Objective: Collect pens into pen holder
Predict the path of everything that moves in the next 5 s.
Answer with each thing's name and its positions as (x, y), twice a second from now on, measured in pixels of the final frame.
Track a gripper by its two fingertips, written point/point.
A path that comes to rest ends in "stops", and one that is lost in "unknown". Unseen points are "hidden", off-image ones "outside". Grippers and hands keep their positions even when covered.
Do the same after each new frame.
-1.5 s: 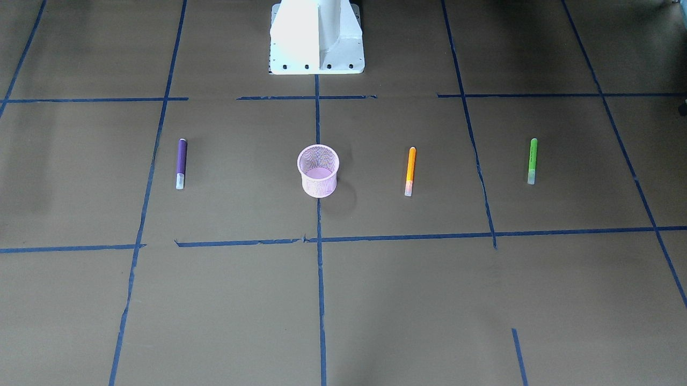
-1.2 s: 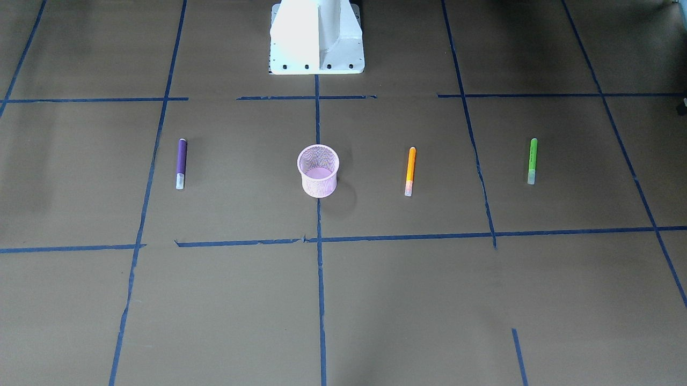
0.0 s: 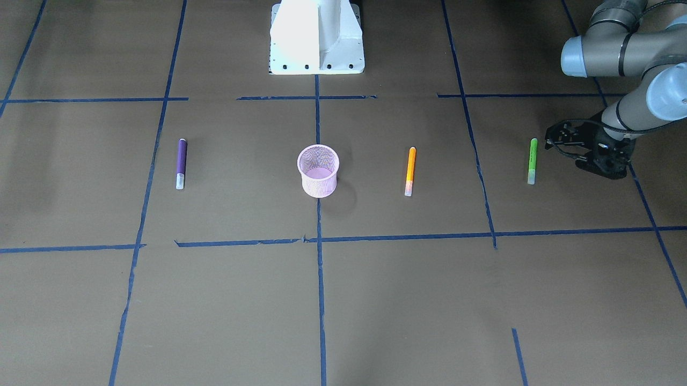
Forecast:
green pen: (532, 161) (532, 161) (532, 161) (532, 161) (532, 161) (493, 155) (429, 145) (365, 135) (327, 126) (314, 133) (318, 151)
robot's left gripper: (585, 157)/(550, 145) (560, 169)/(527, 156) (549, 172)/(522, 161) (541, 170)/(524, 163) (536, 168)/(528, 164) (522, 169)/(516, 166) (458, 167)/(451, 164) (372, 149)/(365, 146) (315, 135)/(307, 132) (315, 146)/(308, 143) (319, 159)/(307, 155)

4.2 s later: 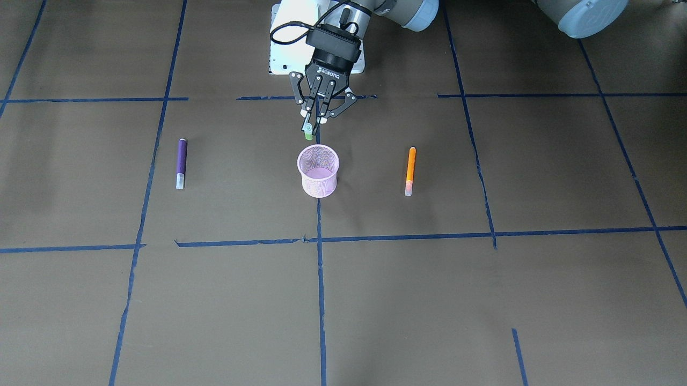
green pen: (311, 122) (316, 142) (318, 157) (319, 168) stops
robot's left gripper: (312, 137)/(304, 134) (318, 154)/(310, 151) (324, 159)/(301, 152) (336, 155)/(292, 142) (347, 163)/(302, 151) stops

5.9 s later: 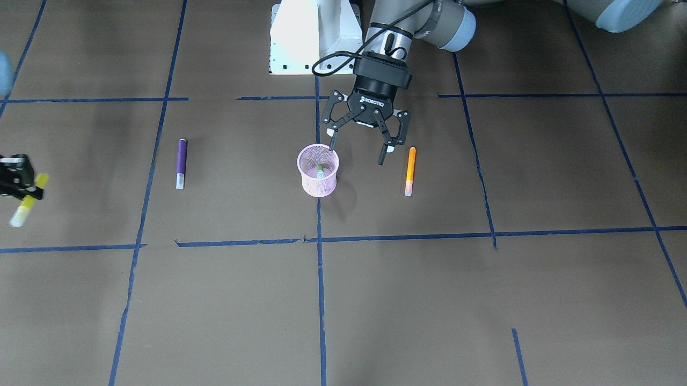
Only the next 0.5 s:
yellow pen: (29, 200) (169, 188)
robot's left gripper: (373, 163)/(328, 150) (399, 177)/(355, 165)
robot's right gripper: (34, 197)/(26, 199) (190, 188)/(182, 190)

